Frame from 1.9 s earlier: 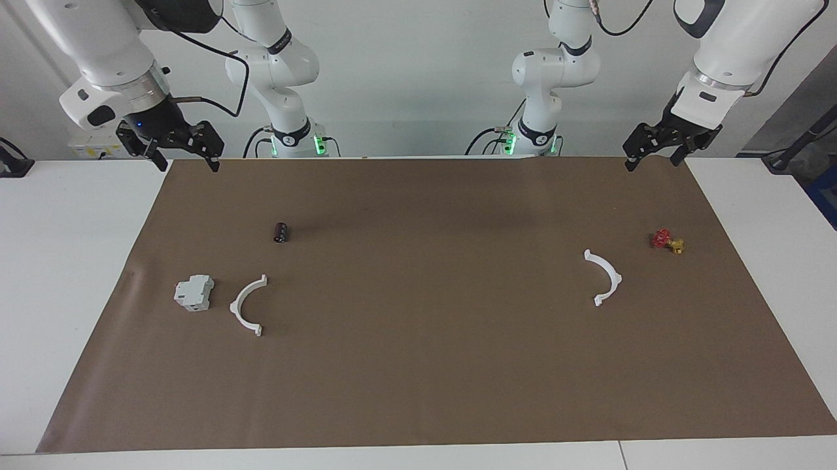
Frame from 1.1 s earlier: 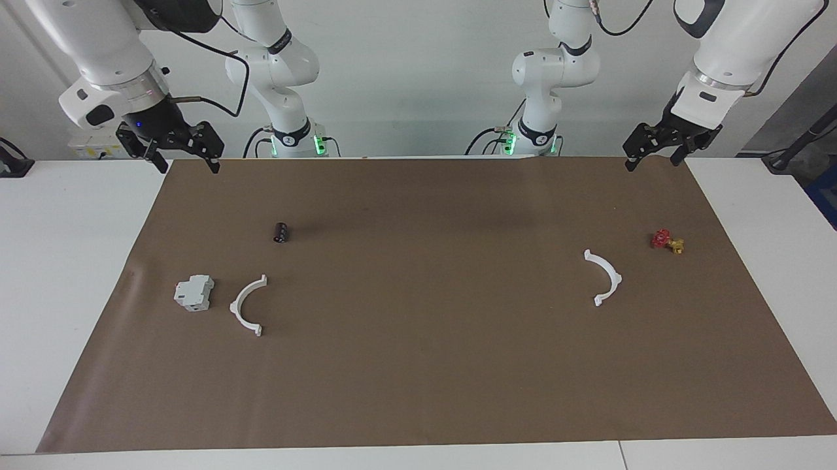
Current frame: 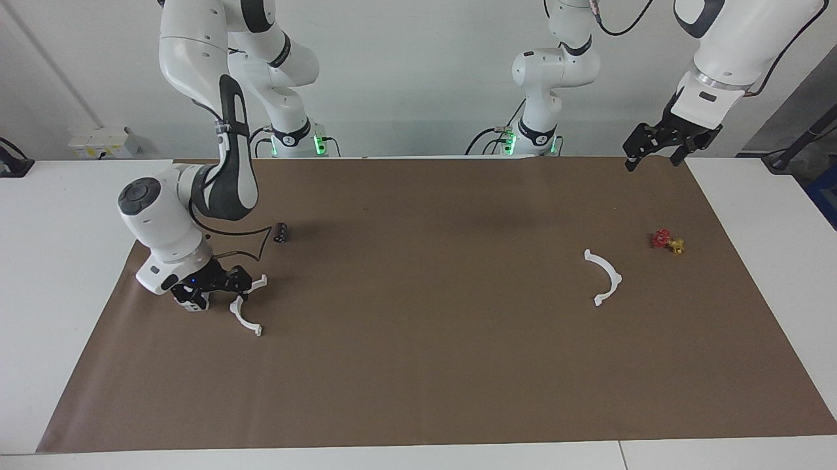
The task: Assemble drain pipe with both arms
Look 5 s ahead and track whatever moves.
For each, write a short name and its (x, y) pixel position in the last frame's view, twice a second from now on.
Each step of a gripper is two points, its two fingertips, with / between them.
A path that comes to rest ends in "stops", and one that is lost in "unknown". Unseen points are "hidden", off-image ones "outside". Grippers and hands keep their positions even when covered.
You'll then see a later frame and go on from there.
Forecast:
white half-ring pipe clamp: (247, 304) (247, 304) (247, 304) (253, 304) (293, 296) (364, 283) (417, 276) (426, 271) stops
robot's left gripper: (634, 166)/(676, 160) (634, 166)/(676, 160) (634, 166)/(677, 160) (634, 166)/(677, 160) (634, 166)/(677, 160) (634, 166)/(677, 160) (634, 166)/(677, 161) (638, 189)/(678, 183) (642, 211)/(680, 204) (626, 254)/(660, 246) (615, 268)/(644, 257)
robot's right gripper: (204, 306)/(243, 299) (213, 317)/(251, 309) (216, 315)/(251, 308) (231, 315)/(241, 313) (259, 308)/(268, 305) (362, 291)/(370, 288) (405, 283)/(413, 281) (409, 281)/(416, 279) (408, 280)/(415, 278) (411, 278)/(418, 276) (400, 276)/(431, 270)

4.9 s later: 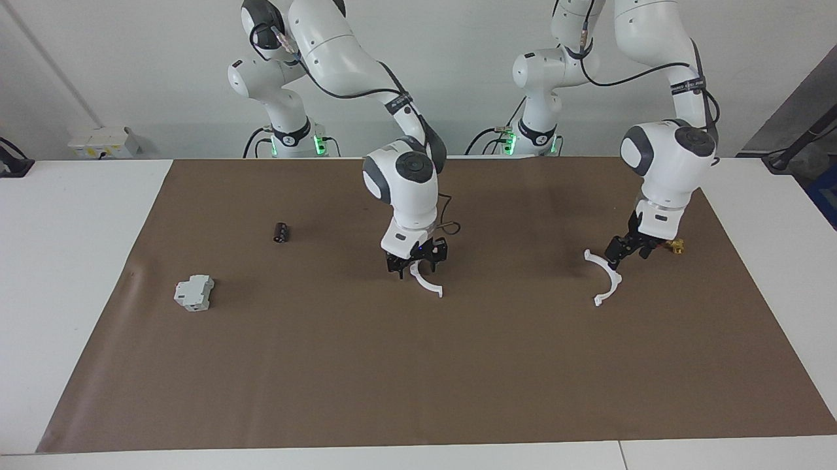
white half-ring pipe clamp: (604, 277) (604, 277) (604, 277) (604, 277) (600, 277) (595, 279) (548, 274) (492, 266) (470, 269) (460, 273) (455, 270)
robot's left gripper: (617, 266)/(647, 256) (605, 270)/(630, 257) (602, 269)/(627, 256) (602, 270)/(614, 263) (603, 268)/(607, 266) (602, 269)/(604, 268) (566, 270)/(568, 268) (492, 253)/(494, 252) (469, 259)/(470, 257) (459, 260)/(461, 259) (457, 258)/(459, 256)
robot's right gripper: (402, 277)/(430, 271) (332, 269)/(372, 268) (236, 241)/(275, 250) (174, 218)/(212, 227) (159, 180)/(205, 183) (153, 168)/(201, 170) stops

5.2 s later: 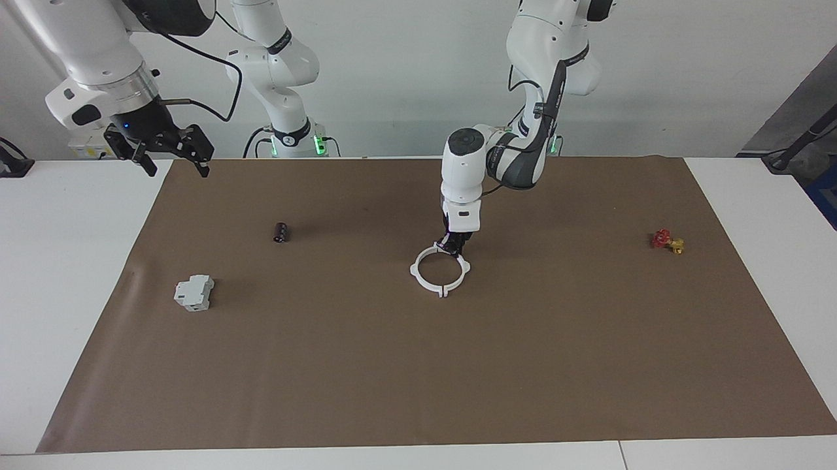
robot's left gripper: (455, 257)/(457, 256) (454, 256)/(456, 255) (454, 256)/(456, 255) (449, 260)/(460, 250) (444, 262)/(466, 243) (450, 259)/(472, 239) (493, 218)/(521, 198) (579, 152)/(614, 134) (652, 134)/(693, 124) (654, 154)/(695, 146) (640, 176)/(680, 170)

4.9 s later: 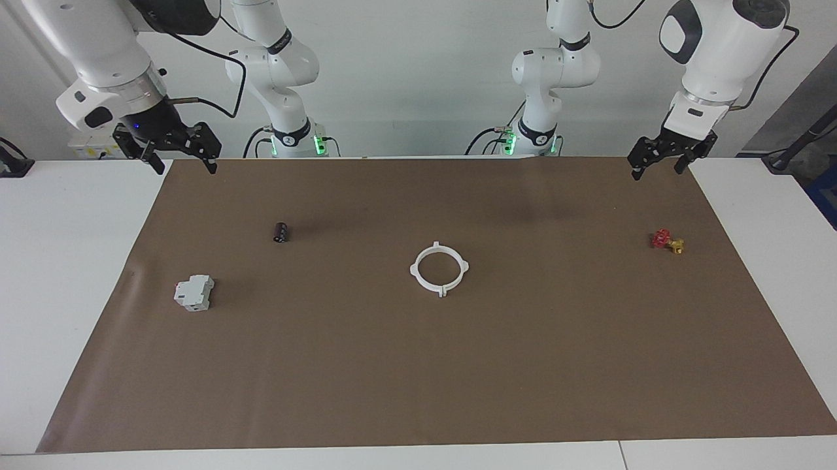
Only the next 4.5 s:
robot's left gripper: (641, 175)/(681, 168) (650, 160)/(694, 153) (653, 156)/(698, 152) (652, 157)/(698, 157) (650, 160)/(695, 160) (628, 163)/(672, 161) (625, 163)/(670, 161) (626, 164)/(670, 162) (621, 181)/(664, 178) (621, 183)/(664, 180)

